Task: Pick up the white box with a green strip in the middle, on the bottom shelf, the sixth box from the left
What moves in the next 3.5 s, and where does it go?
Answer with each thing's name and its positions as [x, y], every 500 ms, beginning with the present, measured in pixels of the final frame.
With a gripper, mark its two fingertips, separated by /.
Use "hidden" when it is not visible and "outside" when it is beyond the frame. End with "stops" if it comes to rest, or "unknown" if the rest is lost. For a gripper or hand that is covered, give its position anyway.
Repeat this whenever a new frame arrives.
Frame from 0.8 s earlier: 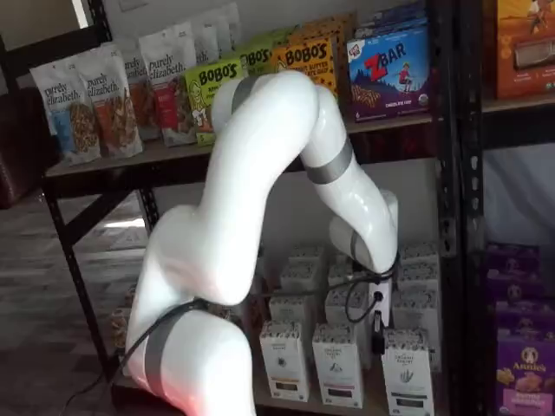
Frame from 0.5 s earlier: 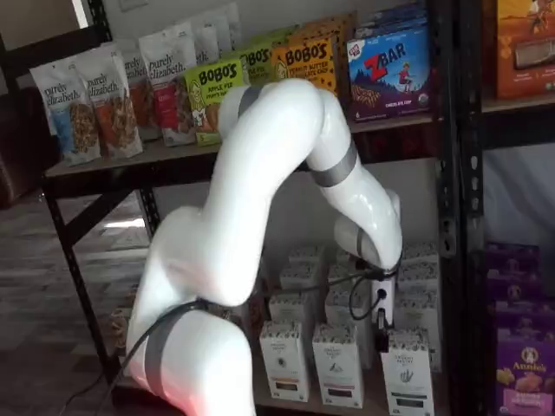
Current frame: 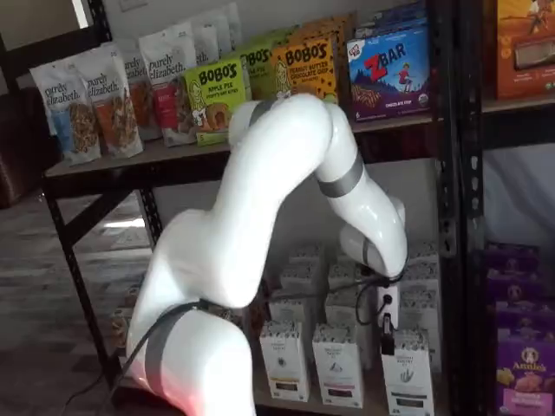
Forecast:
white box with green strip: [408, 374] [408, 374] [408, 374] [408, 374] [407, 374] [407, 375] [403, 377] [388, 381]
gripper: [387, 349]/[388, 319] [396, 352]/[396, 323] [400, 359]/[401, 330] [400, 362]/[400, 335] [401, 361]/[401, 338] [399, 360]/[399, 342] [397, 362]/[397, 343] [380, 366]/[381, 346]

